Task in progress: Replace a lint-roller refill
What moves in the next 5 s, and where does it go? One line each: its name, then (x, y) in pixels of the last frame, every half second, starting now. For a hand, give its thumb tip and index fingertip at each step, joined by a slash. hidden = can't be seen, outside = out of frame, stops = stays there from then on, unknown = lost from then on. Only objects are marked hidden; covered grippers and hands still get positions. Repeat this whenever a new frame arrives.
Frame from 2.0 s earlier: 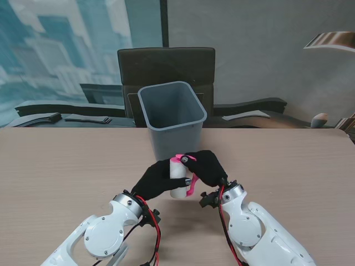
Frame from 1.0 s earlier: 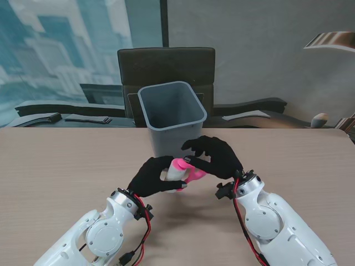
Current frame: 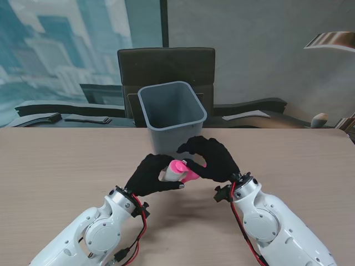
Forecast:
left hand: (184, 186)/(175, 160) (184, 186)/(175, 160) (184, 185)/(175, 160) (184, 186)/(175, 160) (184, 186)/(175, 160) (184, 186)/(175, 160) (183, 183)/(172, 158) (185, 183)/(174, 157) (186, 183)/(174, 157) (188, 182)/(179, 158) (185, 181)/(185, 157)
right hand: (183, 161)/(177, 152) (180, 163)/(176, 152) (179, 164)/(177, 153) (177, 165)/(175, 155) (175, 165)/(172, 156) (179, 163)/(177, 152) (190, 183)/(185, 162) (192, 179)/(181, 158) (200, 177)/(189, 161) (198, 178)/(190, 163) (200, 178)/(194, 164)

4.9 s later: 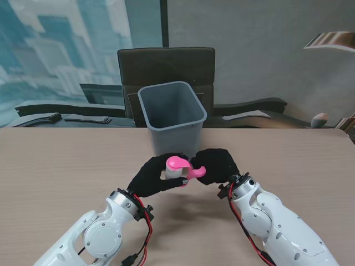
pink-handled lint roller: (182, 171) (196, 178) (204, 201) (213, 208) (229, 204) (250, 200) (228, 206) (213, 205) (237, 197) (241, 197) (215, 203)
left hand: (188, 181)/(187, 158) (174, 177)/(175, 154) (168, 177)/(170, 157) (165, 177)/(168, 158) (165, 178)/(168, 159) (166, 178)/(168, 160) (166, 178)/(168, 161) (164, 178)/(167, 160) stops
right hand: (197, 177)/(191, 163) (209, 182)/(206, 168) (219, 206)/(212, 190) (228, 213)/(220, 195) (247, 208)/(238, 191) (269, 204)/(261, 187) (246, 208)/(237, 192) (230, 207)/(221, 191) (255, 200)/(247, 184) (259, 201)/(251, 184) (233, 205)/(224, 188)

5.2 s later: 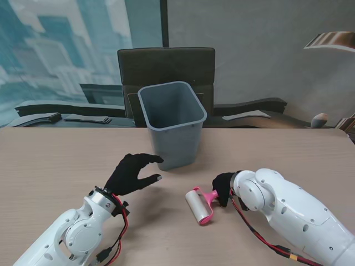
pink-handled lint roller: (205, 205) (223, 197) (244, 193) (219, 195) (217, 182) (226, 182) (230, 182) stops
left hand: (162, 177)/(163, 161) (161, 177)/(163, 160) (162, 177)/(163, 161) (163, 178)/(165, 161) (165, 179)/(167, 162) (166, 180)/(168, 163) (165, 178)/(167, 162) (164, 174)/(165, 158) (165, 168)/(166, 152) (163, 175)/(164, 159) (163, 175)/(164, 159)
right hand: (222, 206)/(214, 190) (241, 199)/(233, 183) (263, 196)/(256, 181) (237, 200)/(230, 183) (233, 193)/(229, 175) (241, 194)/(235, 174) (242, 189)/(237, 169) (234, 177)/(232, 157) (203, 161)/(201, 136) (196, 174)/(194, 154) (195, 174)/(193, 157)

